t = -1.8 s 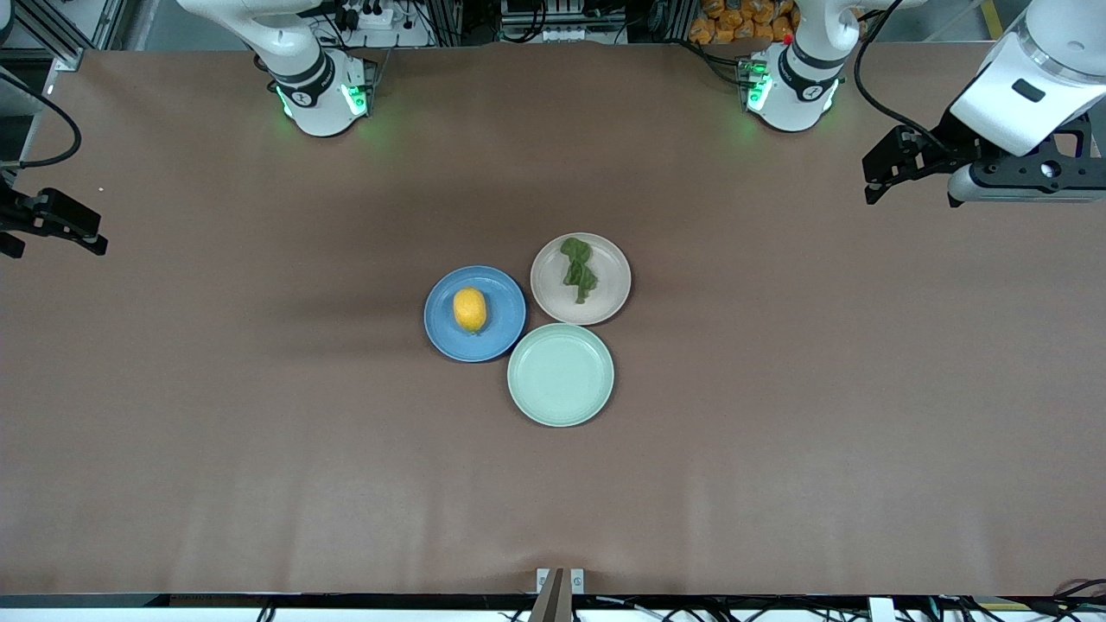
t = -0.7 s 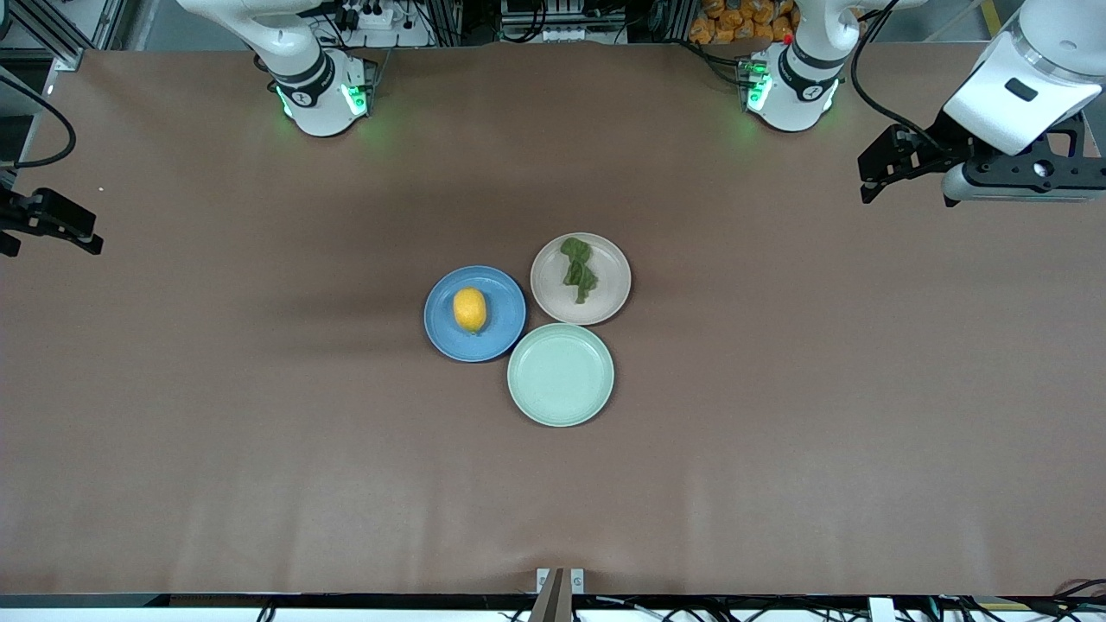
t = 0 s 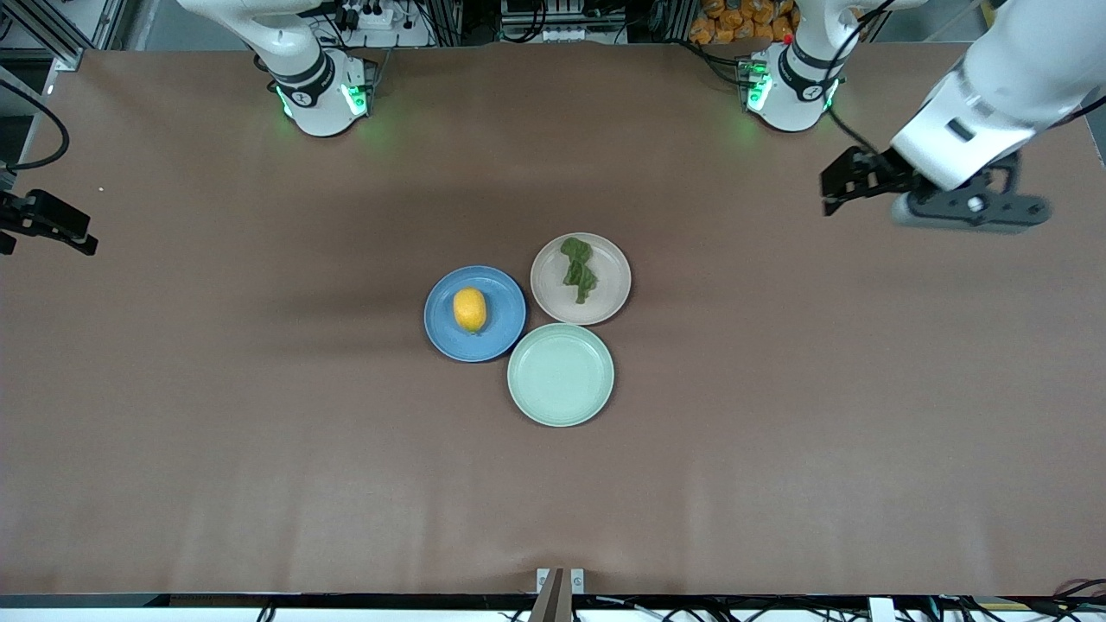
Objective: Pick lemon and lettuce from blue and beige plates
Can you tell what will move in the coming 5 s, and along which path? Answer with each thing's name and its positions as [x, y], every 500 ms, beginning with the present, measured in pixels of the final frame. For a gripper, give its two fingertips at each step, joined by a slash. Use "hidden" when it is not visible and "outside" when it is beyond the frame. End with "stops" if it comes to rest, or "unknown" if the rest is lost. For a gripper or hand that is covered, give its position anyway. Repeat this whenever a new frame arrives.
robot's left gripper: [830, 210]/[901, 216] [773, 225]/[838, 235] [711, 235]/[770, 243] [648, 251]/[703, 252] [603, 261]/[652, 257] [583, 262]/[630, 256] [570, 261]/[614, 254] [560, 264]/[603, 257] [558, 267]/[600, 260] [567, 271]/[579, 268] [569, 275]/[571, 274]
robot's right gripper: [16, 248]/[92, 248] [17, 248]/[93, 248] [18, 248]/[94, 248] [24, 247]/[99, 247] [49, 245]/[122, 243] [105, 247]/[174, 245] [189, 259]/[254, 258] [243, 281]/[302, 281] [312, 305]/[368, 306] [369, 314]/[421, 315] [404, 315]/[453, 315]

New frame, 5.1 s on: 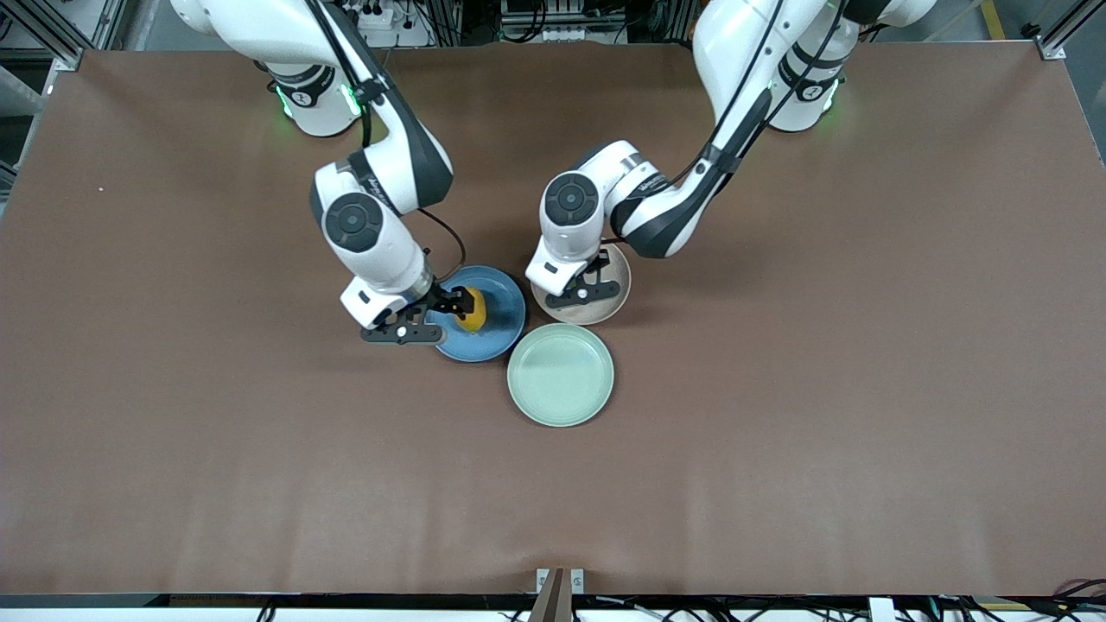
yellow lemon: [470, 309] [470, 309] [470, 309] [470, 309] [470, 309] [470, 309] [467, 309] [447, 312] [406, 319] [353, 328] [300, 333]
green lettuce leaf: hidden hidden hidden [734, 354] [755, 358] stops
robot's left gripper: [571, 276]/[573, 276] [604, 299]/[606, 299] [662, 326]/[664, 326] [723, 351]/[725, 351] [769, 363]/[771, 363] [761, 364]/[780, 366] [749, 363]/[801, 369] [768, 334]/[823, 337] [790, 300]/[847, 300] [809, 297]/[872, 297] [833, 272]/[902, 275]
robot's right gripper: [412, 316]/[460, 315] [428, 316]/[474, 314] [437, 311]/[482, 309] [449, 312]/[493, 311] [450, 314]/[493, 312] [452, 313]/[494, 311] [459, 315]/[486, 314] [445, 313]/[473, 313] [404, 315]/[434, 316] [343, 324]/[375, 325] [290, 331]/[323, 330]

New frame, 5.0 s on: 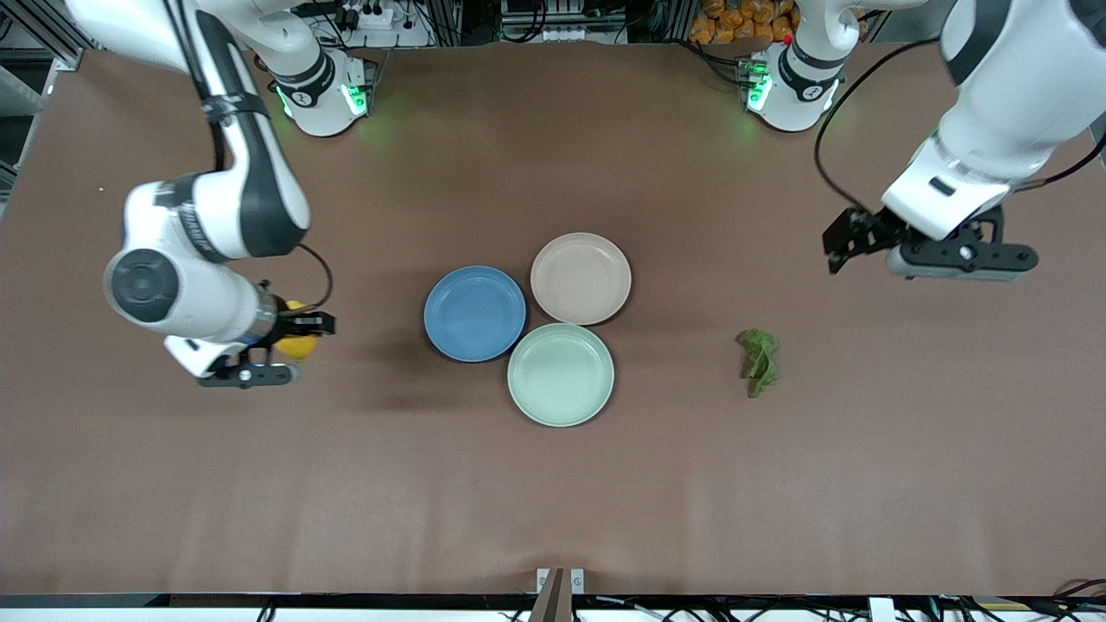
yellow lemon: [297, 333] [238, 325] [233, 320] [229, 315] [233, 311] [247, 312] [255, 322] [266, 332] stops
robot's left gripper: [835, 268]/[904, 272] [864, 218]/[940, 225] [860, 201]/[936, 210] [851, 199]/[926, 209] [850, 198]/[925, 208] [850, 198]/[925, 208] [849, 197]/[924, 208] [848, 198]/[923, 209] [848, 199]/[923, 209] [853, 201]/[928, 210] [856, 204]/[930, 214]
robot's right gripper: [286, 331]/[319, 330] [231, 324]/[265, 322] [184, 321]/[217, 318] [198, 314]/[229, 310] [229, 313]/[258, 310] [242, 313]/[270, 310] [249, 328]/[276, 325] [258, 336]/[285, 333] [263, 340]/[290, 337] [253, 342]/[296, 337] [247, 346]/[290, 342]

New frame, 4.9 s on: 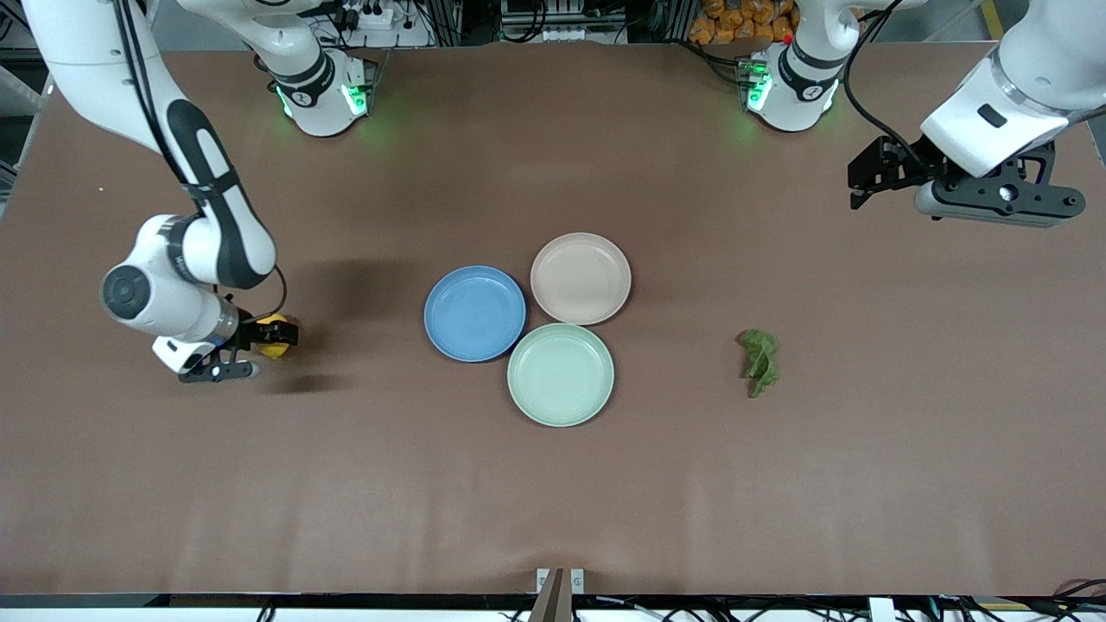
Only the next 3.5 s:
robot's left gripper: [856, 204]/[930, 213] [862, 207]/[936, 215] [863, 207]/[937, 215] [864, 207]/[938, 215] [876, 209]/[950, 215] [885, 204]/[961, 210] stops
robot's right gripper: [249, 345]/[292, 340] [227, 354]/[273, 349] [196, 344]/[245, 342] [171, 315]/[222, 312] [156, 284]/[213, 281] [104, 255]/[169, 251] [66, 240]/[138, 235] [56, 244]/[128, 240]

